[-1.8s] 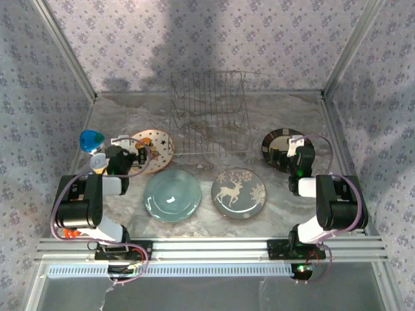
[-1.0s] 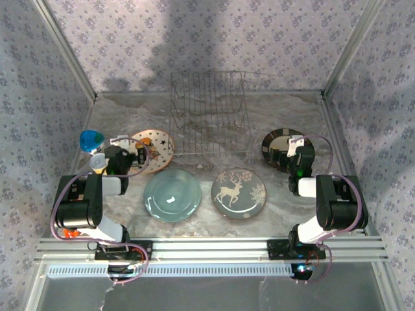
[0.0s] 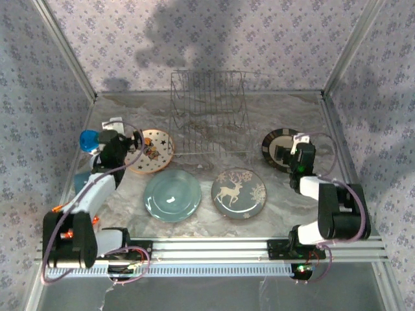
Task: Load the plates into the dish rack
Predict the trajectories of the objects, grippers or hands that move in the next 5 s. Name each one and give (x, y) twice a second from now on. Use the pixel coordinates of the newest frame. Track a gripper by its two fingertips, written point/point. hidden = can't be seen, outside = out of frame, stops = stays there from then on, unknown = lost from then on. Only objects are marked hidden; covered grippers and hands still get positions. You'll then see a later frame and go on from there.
cream plate with dark striped rim: (288, 150) (288, 150) (288, 150) (288, 150) (288, 150) (288, 150) (288, 150) (287, 148) (287, 146) (288, 144) (286, 134)
robot's left gripper: (112, 134)/(136, 131) (139, 101)/(163, 101) (162, 125)/(184, 133) (166, 127)/(188, 135) (167, 127)/(189, 136) stops
robot's right gripper: (281, 146)/(304, 148) (304, 124)/(318, 143) (294, 165)/(300, 185) (295, 163)/(298, 179) (295, 160)/(298, 174) (295, 158)/(297, 172) (296, 158)/(297, 170) (296, 159)/(296, 167) (296, 159)/(296, 159) (299, 158)/(299, 158) (303, 153)/(303, 153)

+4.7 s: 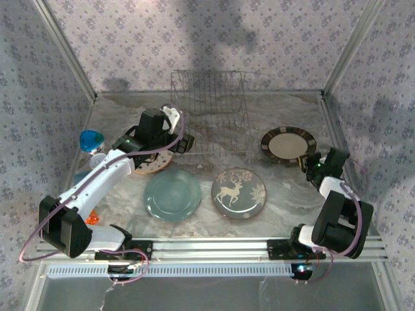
cream plate with dark striped rim: (289, 144) (284, 127) (279, 110) (271, 97) (253, 100) (235, 102) (219, 105) (216, 107) (213, 109) (211, 110) (215, 110)
robot's left gripper: (168, 129)/(190, 138) (169, 129)/(190, 138) (180, 124)/(200, 128) (190, 121)/(203, 114) (191, 119)/(200, 108) (192, 118)/(199, 108) (191, 112)/(194, 106) (191, 108)/(191, 108) (188, 109)/(188, 109) (186, 112)/(187, 111) (189, 104)/(189, 104)
robot's right gripper: (300, 157)/(300, 157) (306, 147)/(306, 148) (314, 127)/(314, 127) (283, 111)/(283, 111) (255, 113)/(255, 113) (246, 113)/(246, 113) (238, 117)/(239, 117) (236, 115)/(236, 116) (234, 107)/(237, 117) (241, 99)/(248, 114) (245, 103)/(251, 114)

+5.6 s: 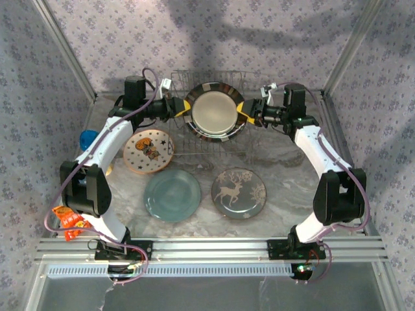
cream plate with dark striped rim: (215, 112) (215, 111) (215, 112) (215, 113) (222, 114) (230, 116) (238, 117) (241, 114) (238, 114) (234, 116) (233, 118)
robot's left gripper: (189, 107)/(189, 107) (189, 107)/(189, 107) (188, 108)/(189, 106) (186, 111)/(192, 106) (180, 116)/(192, 108) (167, 113)/(184, 108) (153, 115)/(174, 113) (152, 118)/(173, 116) stops
robot's right gripper: (237, 109)/(241, 114) (238, 111)/(239, 113) (238, 112)/(238, 112) (239, 112)/(239, 113) (248, 111)/(248, 112) (258, 111)/(258, 112) (259, 113)/(260, 113) (250, 104)/(251, 104) (245, 104)/(246, 104) (238, 108)/(239, 108) (238, 107)/(239, 107)

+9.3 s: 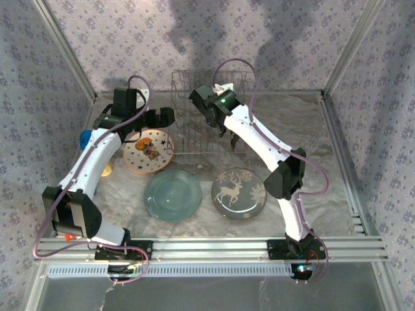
cream plate with dark striped rim: (231, 122) (230, 123) (230, 123) (230, 124) (230, 124) (229, 125) (235, 124) stops
robot's right gripper: (236, 113)/(237, 113) (233, 115)/(234, 115) (231, 117)/(232, 117) (232, 120)/(233, 120) (232, 123)/(233, 123) (227, 128)/(231, 128) (236, 128)/(236, 128) (240, 131)/(240, 131) (239, 133)/(240, 133) (232, 137)/(240, 138) (230, 137)/(241, 139)

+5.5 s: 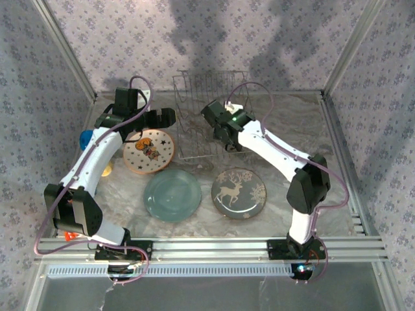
robot's left gripper: (153, 119)/(173, 116) (152, 119)/(173, 116) (151, 128)/(171, 124) (164, 161)/(183, 159) (189, 177)/(207, 180) (203, 179)/(221, 182) (208, 182)/(226, 185) stops
robot's right gripper: (223, 132)/(239, 135) (233, 116)/(257, 124) (263, 131)/(284, 144) (258, 161)/(276, 172) (254, 174)/(269, 184) (253, 177)/(267, 186) (252, 182)/(266, 190) (252, 185)/(263, 192) (255, 187)/(260, 190) (257, 186)/(261, 188) (255, 189)/(261, 193)

